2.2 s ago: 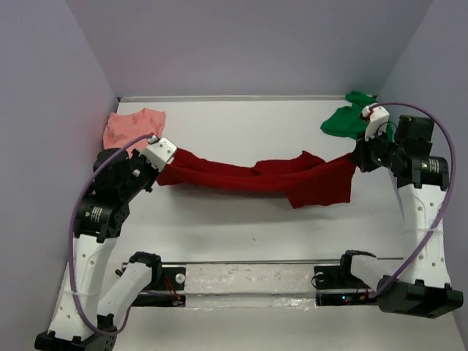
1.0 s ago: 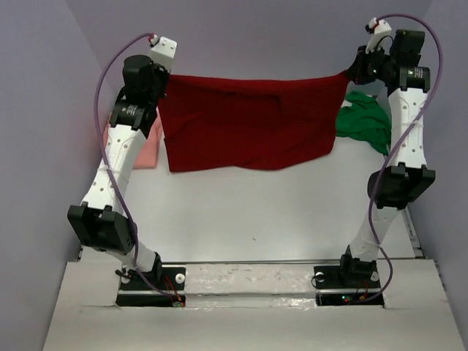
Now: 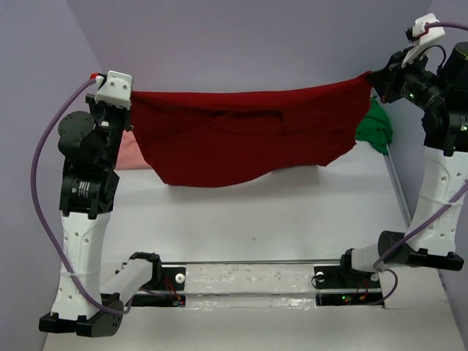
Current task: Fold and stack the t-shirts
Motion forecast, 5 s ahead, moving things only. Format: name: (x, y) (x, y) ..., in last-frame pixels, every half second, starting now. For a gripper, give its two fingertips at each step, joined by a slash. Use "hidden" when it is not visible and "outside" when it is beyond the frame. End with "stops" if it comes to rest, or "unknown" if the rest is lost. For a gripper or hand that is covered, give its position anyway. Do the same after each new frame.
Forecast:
dark red t-shirt: (247, 133) (248, 138) (249, 144) (254, 144) (265, 138) (258, 147) (252, 147) (261, 114) (260, 175) (252, 201) (250, 201)
left gripper: (130, 108)/(129, 110) (144, 103)/(142, 105) (158, 98)/(156, 100) (155, 101)/(154, 103) (128, 117)/(126, 120) (136, 101)/(135, 104) (154, 79)/(152, 81) (165, 80)/(162, 87) (162, 148)/(152, 176) (184, 162)/(169, 188) (198, 141)/(187, 167)
right gripper: (366, 75)/(368, 78) (354, 83)/(356, 86) (342, 90)/(344, 93) (343, 94)/(344, 97) (363, 95)/(364, 98) (357, 87)/(358, 90) (346, 76)/(347, 79) (345, 84)/(349, 91) (343, 154)/(358, 177) (333, 163)/(346, 175) (315, 155)/(329, 154)

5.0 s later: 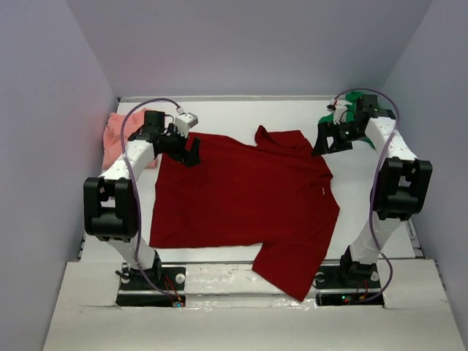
dark red t-shirt: (250, 201) (250, 201) (250, 201) (252, 197) (262, 187) (269, 178) stops
left gripper: (199, 140)/(188, 165) (202, 127)/(191, 154) (200, 126)/(188, 153) (191, 126)/(179, 154) (188, 134)/(176, 163) (187, 134)/(176, 164) (196, 132)/(184, 160) (226, 130)/(212, 154) (256, 133)/(239, 153) (265, 144)/(246, 162) (271, 150)/(252, 165)
right gripper: (314, 154)/(328, 153) (295, 151)/(308, 147) (286, 152)/(299, 148) (287, 144)/(300, 140) (292, 134)/(305, 130) (301, 125)/(314, 121) (314, 126)/(330, 122) (333, 167)/(350, 163) (347, 187)/(363, 184) stops

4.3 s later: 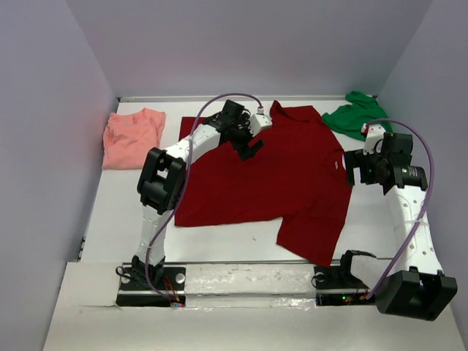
left gripper: (263, 142)/(244, 160) (269, 147)/(250, 163) (275, 153)/(256, 167) (276, 152)/(257, 165) (271, 153)/(253, 167) (272, 135)/(251, 154) (257, 154)/(254, 155) (254, 161)/(251, 162) (256, 160)/(253, 160) (254, 154)/(252, 154) (254, 152)/(251, 152)

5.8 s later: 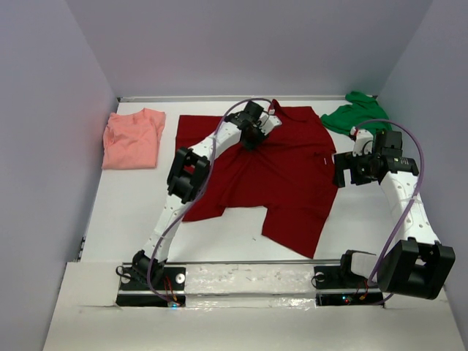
left gripper: (252, 148)/(249, 148) (233, 142)/(230, 142) (214, 135)/(211, 135) (201, 131)/(198, 132) (201, 132)/(198, 133) (200, 132)/(197, 132) (200, 132)/(197, 132) (202, 132)/(199, 133) (206, 134)/(204, 134) (212, 135)/(209, 136) (195, 164)/(192, 164)
right gripper: (339, 186)/(355, 184) (328, 164)/(339, 162) (316, 141)/(322, 140) (307, 127)/(311, 127) (305, 132)/(309, 131) (307, 136)/(310, 135) (309, 133)/(313, 132) (311, 130)/(314, 129) (311, 131)/(317, 128) (309, 136)/(323, 128) (320, 157)/(335, 149)

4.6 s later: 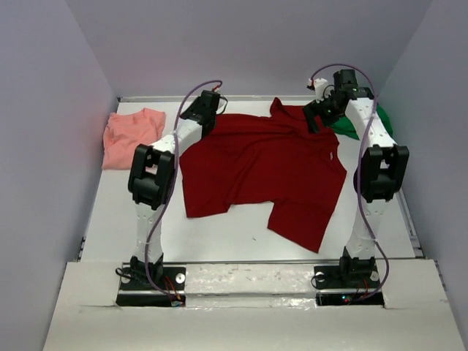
left gripper: (207, 133)/(204, 134) (192, 172)/(189, 172) (190, 188)/(187, 188) (191, 204)/(188, 204) (193, 208)/(190, 208) (189, 207)/(186, 207) (184, 211)/(181, 211) (182, 214)/(179, 214) (182, 206)/(179, 205) (180, 211)/(175, 210) (176, 223)/(170, 221)
right gripper: (312, 132)/(327, 125) (322, 163)/(337, 156) (321, 173)/(337, 168) (319, 176)/(336, 171) (319, 176)/(336, 171) (320, 180)/(336, 174) (322, 184)/(338, 178) (322, 188)/(338, 181) (322, 190)/(338, 183) (325, 198)/(340, 190) (327, 203)/(341, 196)

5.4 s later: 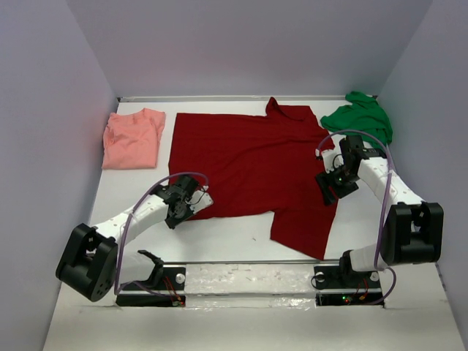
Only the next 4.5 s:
left gripper: (173, 228)/(167, 225) (173, 229)/(168, 226) (173, 229)/(169, 226) (174, 227)/(172, 226) (176, 222)/(174, 220) (176, 222)/(174, 220) (176, 222)/(174, 220) (175, 216)/(173, 214) (175, 205)/(172, 203) (173, 205)/(170, 204)
right gripper: (328, 205)/(341, 197) (328, 206)/(342, 198) (329, 207)/(343, 200) (331, 207)/(344, 201) (332, 211)/(343, 207) (330, 215)/(337, 212) (331, 217)/(335, 215) (334, 213)/(336, 211) (338, 203)/(340, 201) (339, 197)/(341, 195)

